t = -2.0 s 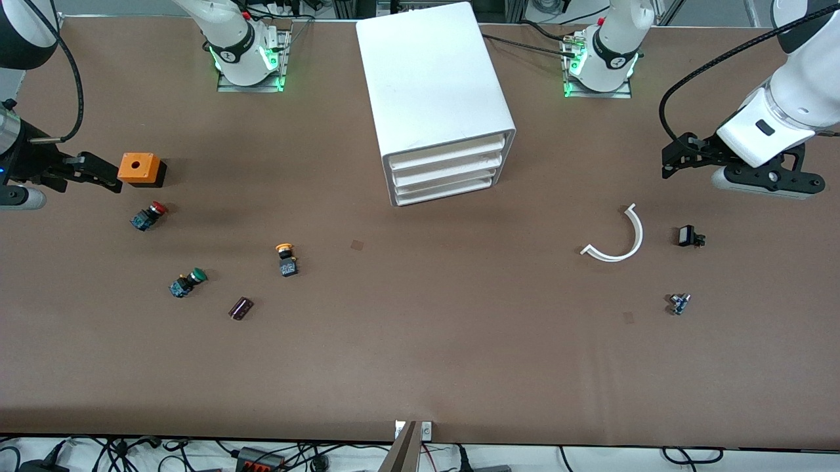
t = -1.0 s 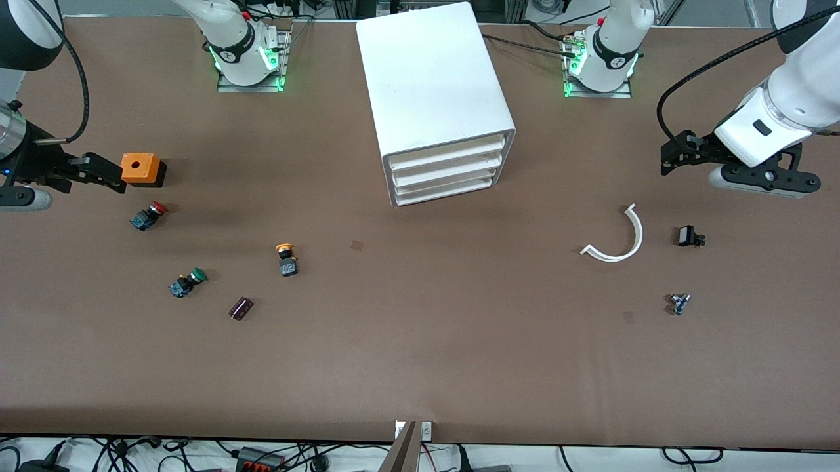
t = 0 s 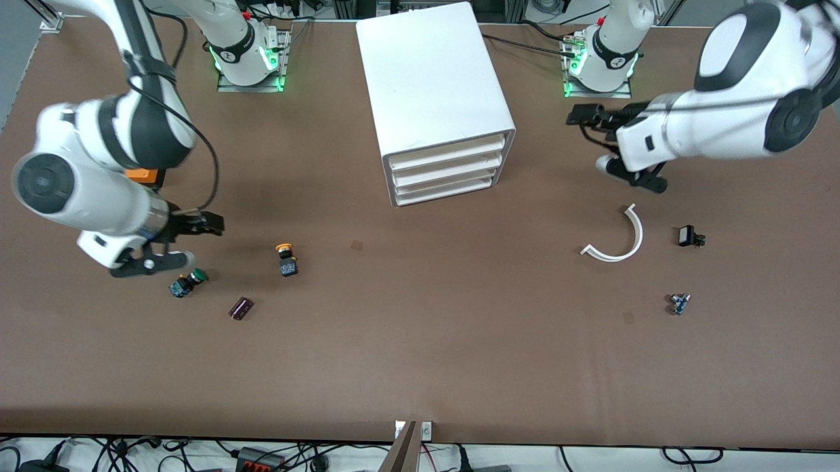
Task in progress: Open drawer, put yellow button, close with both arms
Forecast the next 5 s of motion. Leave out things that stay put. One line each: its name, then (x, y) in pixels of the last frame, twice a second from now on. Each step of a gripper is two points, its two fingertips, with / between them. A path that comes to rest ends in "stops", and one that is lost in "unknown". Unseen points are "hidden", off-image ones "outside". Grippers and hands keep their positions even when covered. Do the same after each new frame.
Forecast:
yellow push button: (286, 260) (286, 260) (286, 260) (286, 260) (286, 260) (286, 260) (280, 273) (317, 262) (362, 244) (421, 212) (453, 196)
white drawer: (448, 149) (448, 149) (448, 149) (448, 149) (448, 149) (448, 149) (452, 164) (455, 175) (458, 184) stops
robot's left gripper: (568, 121)/(603, 136) (523, 153)/(542, 176) (488, 162)/(501, 186) (471, 154)/(479, 180) (465, 146)/(470, 165) (466, 151)/(467, 156) (479, 179)/(480, 184) (491, 213)/(493, 220) (517, 204)/(531, 230) (562, 200)/(595, 221) (584, 224)/(628, 236)
robot's right gripper: (176, 239)/(218, 232) (245, 264)/(283, 253) (258, 269)/(294, 258) (265, 268)/(299, 258) (272, 266)/(302, 257) (280, 264)/(295, 259) (272, 283)/(289, 277) (291, 270)/(310, 261) (350, 246)/(369, 235) (418, 209)/(436, 198) (443, 197)/(461, 190)

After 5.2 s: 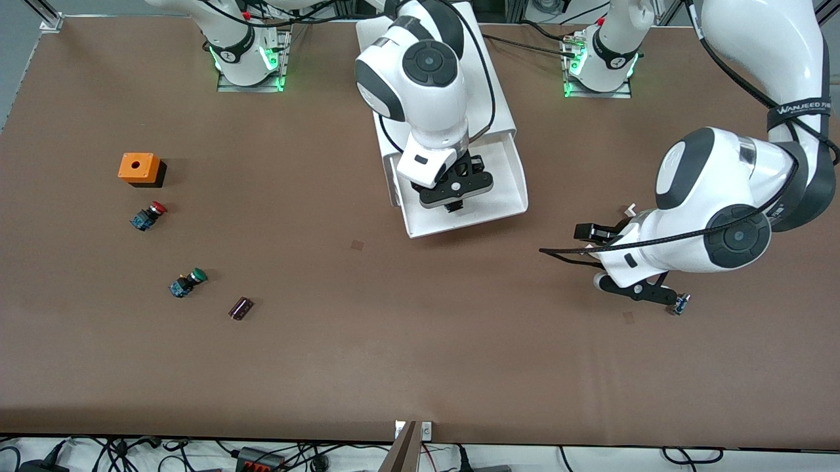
yellow push button: (453, 197) (455, 193) (455, 190) (454, 188) (454, 187) (450, 175) (444, 156) hidden hidden hidden hidden
white drawer: (458, 184) (458, 184) (458, 184) (458, 184) (458, 184) (455, 175) (450, 158) (448, 149) stops
robot's left gripper: (582, 236)/(625, 245) (581, 237)/(625, 246) (578, 237)/(621, 245) (521, 247)/(563, 245) (479, 248)/(518, 241) (447, 218)/(486, 212) (437, 191)/(474, 186) (433, 176)/(470, 173) (431, 169)/(469, 167) (435, 173)/(472, 170) (478, 214)/(520, 207)
robot's right gripper: (441, 198)/(459, 193) (445, 190)/(463, 186) (434, 191)/(475, 182) (358, 231)/(405, 229) (232, 280)/(279, 278) (157, 277)/(204, 280) (62, 246)/(112, 249) (46, 219)/(98, 221) (60, 195)/(110, 197) (66, 193)/(115, 195) (65, 186)/(114, 187)

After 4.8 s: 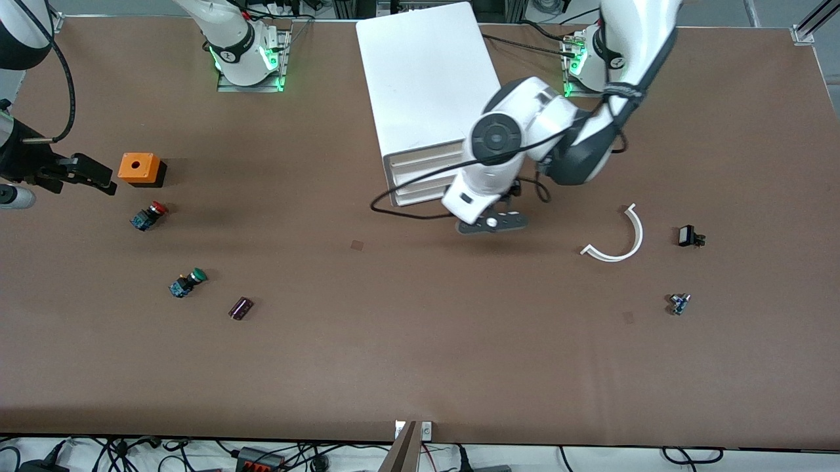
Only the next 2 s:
robot's left gripper: (460, 203)/(500, 198) (541, 210)/(588, 205) (616, 188)/(669, 190) (670, 167)/(722, 176) (665, 169)/(716, 179)

